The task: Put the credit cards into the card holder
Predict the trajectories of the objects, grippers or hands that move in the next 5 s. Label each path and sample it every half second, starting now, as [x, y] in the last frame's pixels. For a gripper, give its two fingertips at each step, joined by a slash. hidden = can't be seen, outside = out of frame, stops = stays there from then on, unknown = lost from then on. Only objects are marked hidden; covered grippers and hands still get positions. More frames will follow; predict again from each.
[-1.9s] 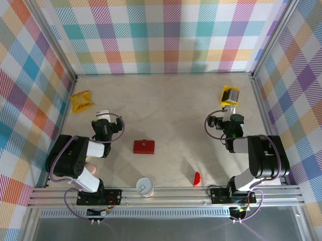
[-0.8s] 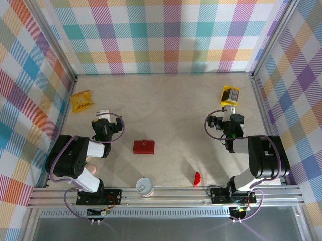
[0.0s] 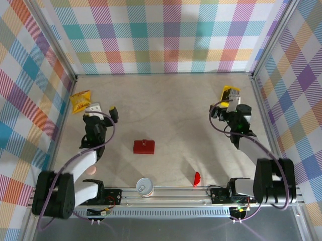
red card holder: [144, 147] [144, 147] [144, 147] [144, 147] [144, 147] [145, 147] [149, 147] [153, 148] [157, 148] stops
robot's left gripper: [92, 111]/[111, 108] [98, 115]/[112, 106] [116, 144]/[124, 133] [121, 147]/[129, 139] [119, 151]/[128, 142] [120, 150]/[130, 141] [135, 151]/[143, 144] [141, 154]/[148, 149] [144, 151]/[150, 147] [152, 140]/[158, 136] [141, 145]/[147, 140]
robot's right gripper: [214, 106]/[230, 104] [186, 114]/[196, 104] [154, 146]/[157, 137] [150, 142]/[154, 139] [148, 147]/[149, 146] [154, 145]/[154, 145] [164, 132]/[170, 132] [169, 139]/[174, 138] [171, 138]/[176, 138] [173, 140]/[178, 140] [162, 149]/[167, 147]

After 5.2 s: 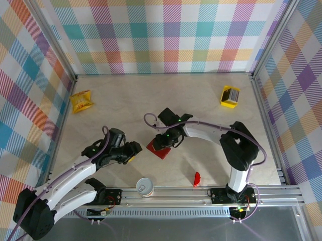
red card holder: [158, 148] [160, 148] [173, 128] stops
robot's left gripper: [134, 155]/[141, 150] [132, 156]/[139, 150] [137, 147]/[146, 141] [154, 130]/[161, 126] [158, 127]/[166, 123] [154, 131]/[160, 125] [150, 129]/[156, 123] [150, 130]/[156, 124] [150, 129]/[156, 124] [150, 129]/[156, 124] [160, 127]/[161, 126]
robot's right gripper: [156, 149]/[160, 147] [151, 149]/[156, 148] [164, 125]/[169, 127] [196, 116]/[202, 118] [189, 121]/[194, 121] [181, 127]/[187, 127] [177, 127]/[182, 127] [173, 127]/[178, 126] [172, 126]/[177, 125] [174, 126]/[174, 126] [173, 125]/[173, 125]

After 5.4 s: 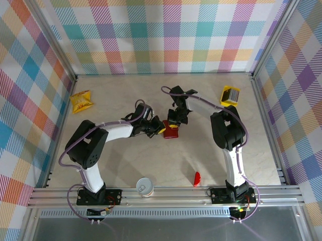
red card holder: [170, 129] [171, 129] [177, 131] [181, 132] [176, 132] [171, 132] [169, 132] stops
robot's left gripper: [165, 128]/[165, 128] [166, 131]/[166, 131] [165, 132]/[165, 132] [166, 130]/[166, 130] [165, 124]/[166, 123] [165, 130]/[165, 130] [166, 131]/[167, 131] [166, 131]/[166, 131] [166, 131]/[166, 131] [158, 121]/[158, 121] [148, 130]/[149, 130]
robot's right gripper: [172, 127]/[172, 127] [172, 127]/[172, 127] [184, 127]/[184, 127] [181, 128]/[181, 128] [172, 127]/[172, 127] [171, 130]/[171, 130] [170, 130]/[170, 130] [178, 131]/[178, 131] [183, 130]/[187, 130] [169, 126]/[176, 126] [168, 130]/[174, 129]

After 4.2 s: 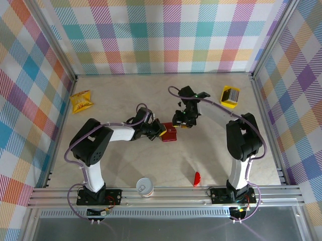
robot's left gripper: [166, 130]/[166, 130] [150, 126]/[150, 126] [149, 131]/[149, 130] [158, 129]/[158, 129] [165, 132]/[165, 132] [166, 131]/[166, 131] [166, 131]/[166, 131] [166, 131]/[166, 131] [166, 131]/[166, 131] [165, 131]/[166, 130] [161, 118]/[163, 117]
robot's right gripper: [176, 126]/[182, 127] [167, 129]/[174, 128] [170, 131]/[173, 130] [171, 130]/[171, 130] [170, 130]/[170, 130] [172, 130]/[172, 130] [185, 131]/[185, 131] [186, 130]/[186, 130] [188, 131]/[188, 131] [185, 128]/[190, 128] [174, 119]/[179, 121]

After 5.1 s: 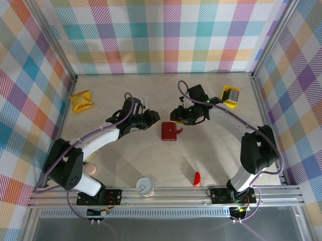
robot's left gripper: [158, 119]/[160, 118] [153, 125]/[156, 123] [152, 129]/[156, 127] [152, 131]/[156, 129] [156, 132]/[158, 130] [159, 133]/[160, 132] [159, 134]/[160, 134] [159, 134]/[160, 134] [159, 134]/[160, 134] [152, 134]/[154, 133] [138, 133]/[141, 131]
robot's right gripper: [171, 121]/[176, 122] [169, 127]/[175, 128] [176, 129]/[182, 130] [176, 130]/[182, 131] [174, 128]/[178, 129] [173, 129]/[177, 130] [172, 131]/[176, 131] [170, 132]/[173, 132] [164, 128]/[168, 128] [159, 126]/[164, 126] [152, 128]/[157, 128]

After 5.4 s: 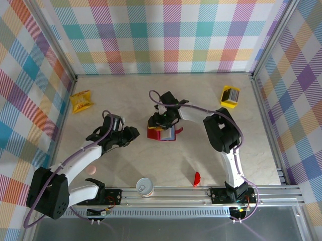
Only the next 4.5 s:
robot's left gripper: [135, 136]/[138, 134] [136, 137]/[139, 135] [142, 135]/[143, 135] [148, 134]/[148, 134] [149, 136]/[149, 136] [149, 136]/[149, 136] [149, 136]/[149, 136] [149, 136]/[149, 136] [150, 135]/[150, 135] [148, 133]/[148, 133]
robot's right gripper: [149, 128]/[155, 129] [149, 130]/[155, 130] [150, 129]/[155, 130] [151, 129]/[156, 130] [162, 124]/[169, 124] [166, 127]/[173, 128] [165, 131]/[173, 131] [161, 130]/[168, 130] [155, 128]/[162, 129] [149, 128]/[156, 129]

